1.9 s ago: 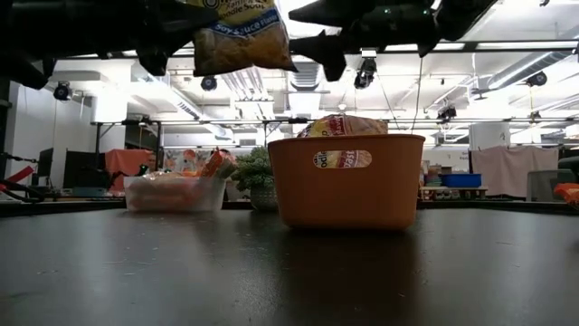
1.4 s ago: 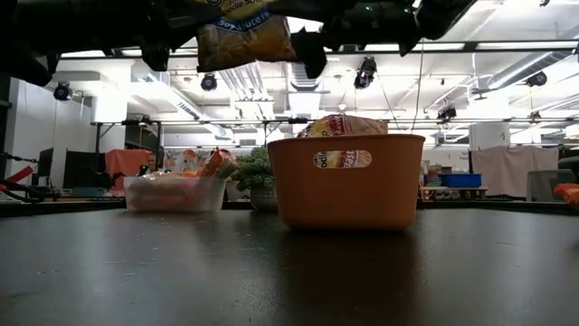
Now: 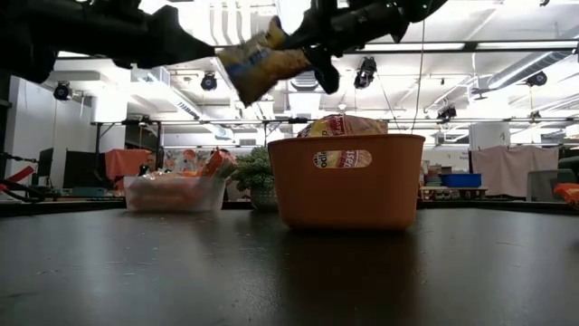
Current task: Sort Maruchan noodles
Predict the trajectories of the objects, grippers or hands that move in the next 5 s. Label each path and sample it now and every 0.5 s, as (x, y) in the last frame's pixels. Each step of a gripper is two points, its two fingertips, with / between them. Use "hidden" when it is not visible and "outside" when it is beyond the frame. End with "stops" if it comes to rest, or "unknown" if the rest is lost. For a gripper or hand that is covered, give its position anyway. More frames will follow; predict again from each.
orange chicken ramen packet: (574, 196) (574, 196) (574, 196) (574, 196) (574, 196) (574, 196) (574, 196) (574, 196) (574, 196) (544, 205) (535, 208)
left gripper: (215, 53)/(214, 49) (203, 25)/(201, 21) (196, 9)/(193, 4) (197, 12)/(194, 8) (199, 17)/(197, 12) (203, 28)/(200, 20) (208, 47)/(201, 32) (213, 66)/(203, 44) (214, 70)/(204, 46) (217, 62)/(207, 37) (221, 49)/(212, 21)
right gripper: (275, 53)/(273, 48) (332, 103)/(324, 97) (368, 140)/(355, 134) (372, 143)/(356, 138) (372, 128)/(354, 122) (401, 113)/(382, 108) (470, 100)/(454, 96) (540, 86)/(527, 85) (571, 104)/(563, 95) (541, 122)/(530, 116) (517, 128)/(507, 123)

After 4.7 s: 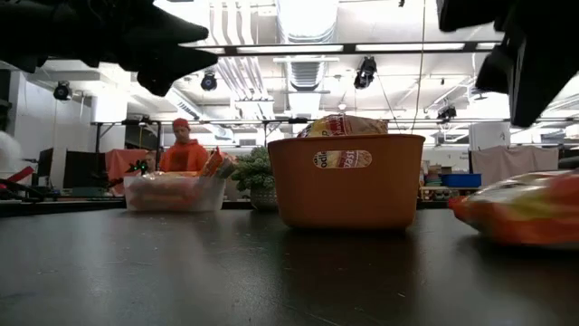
orange chicken ramen packet: (532, 209) (537, 207) (537, 207) (537, 207) (537, 207) (533, 206) (529, 205) (524, 191) (522, 183) (527, 209) (526, 208)
left gripper: (218, 59)/(209, 33) (223, 44)/(214, 16) (224, 42)/(216, 13) (225, 41)/(217, 12) (226, 40)/(218, 10) (226, 39)/(218, 8) (226, 37)/(218, 6) (226, 35)/(219, 3) (227, 32)/(220, 1) stops
right gripper: (527, 128)/(514, 124) (513, 128)/(503, 122) (530, 145)/(519, 137) (548, 164)/(537, 153) (567, 183)/(555, 168) (561, 187)/(537, 159) (543, 189)/(517, 161) (522, 174)/(508, 161) (548, 139)/(535, 127) (577, 149)/(570, 136) (577, 168)/(572, 156)

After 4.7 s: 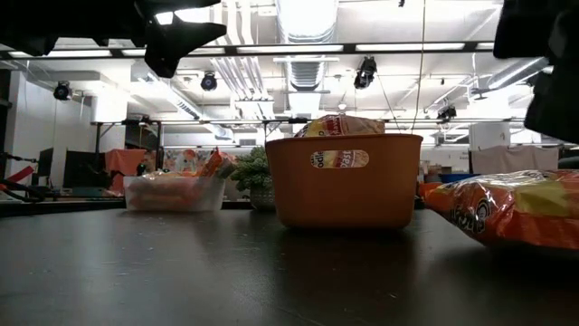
orange chicken ramen packet: (527, 209) (525, 206) (420, 217) (420, 217) (420, 217) (416, 218) (410, 218) (346, 215) (235, 210) (124, 205) (124, 205)
left gripper: (227, 29)/(221, 0) (227, 28)/(220, 0) (207, 4)/(194, 0) (199, 0)/(185, 0) (295, 25)/(294, 15) (341, 99)/(334, 100) (382, 169)/(369, 179) (327, 168)/(318, 173) (229, 158)/(223, 158) (132, 148)/(128, 142) (147, 140)/(145, 134)
right gripper: (577, 160)/(574, 145) (577, 174)/(570, 167) (378, 166)/(365, 160) (440, 111)/(427, 104) (531, 72)/(519, 67) (530, 55)/(516, 52) (528, 39)/(512, 39) (524, 43)/(508, 43) (512, 52)/(499, 51) (501, 61)/(489, 59) (440, 40)/(434, 38)

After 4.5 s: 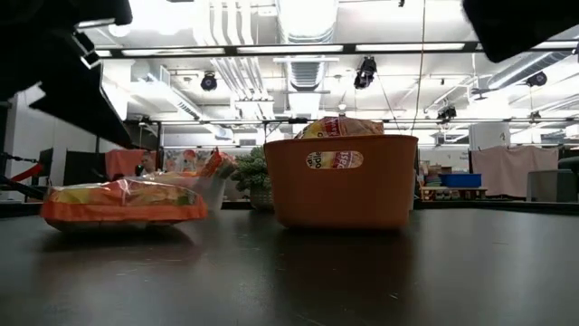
orange chicken ramen packet: (124, 205) (124, 205) (124, 205) (124, 205) (124, 205) (126, 205) (130, 205) (150, 191) (174, 172) (185, 167) (175, 193)
left gripper: (132, 148)/(128, 142) (147, 140)/(145, 134) (162, 133)/(163, 127) (171, 133)/(173, 128) (154, 165)/(150, 163) (145, 186)/(137, 188) (149, 192)/(140, 197) (162, 171)/(153, 176) (177, 143)/(169, 148) (185, 119)/(179, 123) (176, 119)/(170, 124)
right gripper: (501, 61)/(489, 59) (440, 40)/(434, 38) (379, 19)/(379, 17) (334, 3)/(338, 0) (353, 5)/(355, 0) (364, 5)/(365, 0) stops

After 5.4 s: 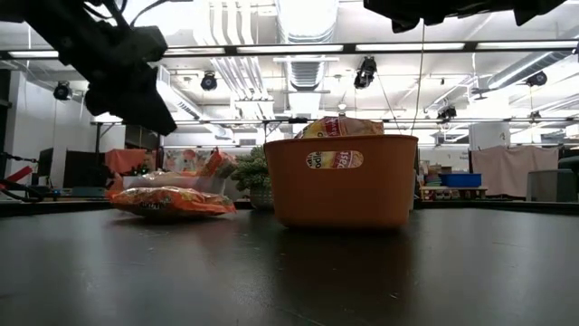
orange chicken ramen packet: (172, 202) (172, 202) (172, 202) (173, 203) (178, 199) (194, 175) (199, 115) (173, 124) (167, 140) (168, 153) (168, 166)
left gripper: (176, 129)/(166, 136) (172, 156)/(146, 163) (166, 181)/(130, 189) (175, 191)/(132, 198) (175, 192)/(152, 195) (188, 170)/(166, 173) (193, 112)/(175, 117) (169, 118)/(157, 119) (172, 125)/(160, 124) (184, 126)/(169, 124) (195, 128)/(179, 124)
right gripper: (364, 5)/(365, 0) (364, 7)/(365, 2) (364, 9)/(365, 4) (364, 9)/(365, 4) (364, 9)/(365, 4) (364, 9)/(365, 4) (364, 9)/(365, 4) (364, 9)/(365, 4) (362, 15)/(364, 9) (361, 22)/(361, 16) (359, 29)/(359, 24)

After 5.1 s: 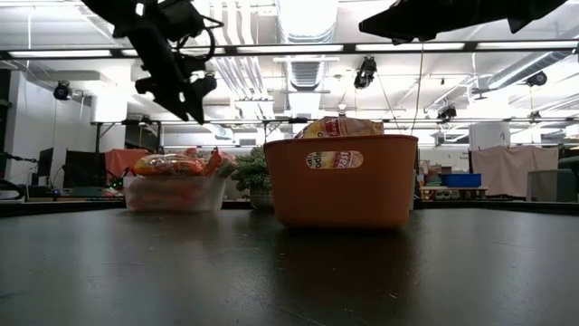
left gripper: (203, 124)/(187, 121) (188, 150)/(172, 149) (185, 162)/(169, 161) (198, 132)/(185, 133) (179, 82)/(174, 74) (160, 66)/(157, 56) (150, 67)/(148, 58) stops
right gripper: (359, 29)/(359, 24) (359, 30)/(359, 24) (360, 31)/(360, 26) (363, 36)/(363, 30) (391, 39)/(393, 32) (421, 28)/(422, 20) (447, 21)/(448, 13) (470, 15)/(472, 6) (478, 26)/(480, 18) (480, 30)/(481, 22) (481, 31)/(483, 22)

